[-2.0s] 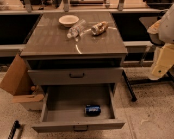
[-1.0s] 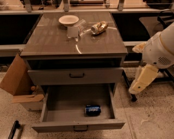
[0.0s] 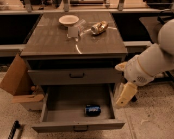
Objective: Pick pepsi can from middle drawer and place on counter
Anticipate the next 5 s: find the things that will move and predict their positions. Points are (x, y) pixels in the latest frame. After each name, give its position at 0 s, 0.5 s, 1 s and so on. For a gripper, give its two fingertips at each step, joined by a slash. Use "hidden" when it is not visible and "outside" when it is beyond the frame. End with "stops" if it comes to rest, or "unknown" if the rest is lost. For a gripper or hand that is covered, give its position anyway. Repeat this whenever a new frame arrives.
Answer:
robot gripper: (117, 107)/(115, 68) (111, 119)/(108, 82) (107, 124)/(104, 89) (104, 126)/(102, 92) (105, 126)/(101, 93) (106, 126)/(101, 94) (106, 124)/(101, 93) (103, 120)/(100, 92) (101, 116)/(99, 90) (98, 114)/(97, 90) (95, 115)/(95, 91)

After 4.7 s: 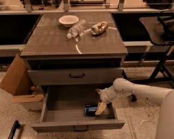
blue pepsi can: (93, 110) (93, 110) (93, 110) (93, 110) (93, 110) (94, 109) (98, 105) (101, 102) (102, 104) (106, 97) (112, 85)
robot gripper: (97, 114)/(96, 90) (94, 115)/(94, 91) (93, 115)/(93, 94) (91, 115)/(91, 99) (90, 114)/(90, 103) (91, 114)/(91, 103) (96, 111)/(94, 99) (100, 108)/(97, 96) (101, 110)/(98, 97) (105, 103)/(101, 90) (112, 92)/(107, 78)

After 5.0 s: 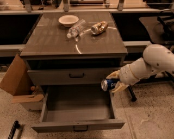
blue pepsi can: (112, 85) (114, 78) (117, 71) (120, 57) (118, 45) (114, 42) (110, 39) (107, 39) (106, 39) (104, 40) (103, 42)
robot gripper: (112, 92)/(107, 78) (114, 85)/(109, 71) (116, 79)/(111, 64) (118, 64)/(114, 50) (114, 52)/(112, 38) (110, 48)/(108, 36) (105, 45)/(105, 33) (103, 44)/(103, 32) (101, 44)/(101, 33) (99, 45)/(100, 32) (99, 47)/(100, 29)

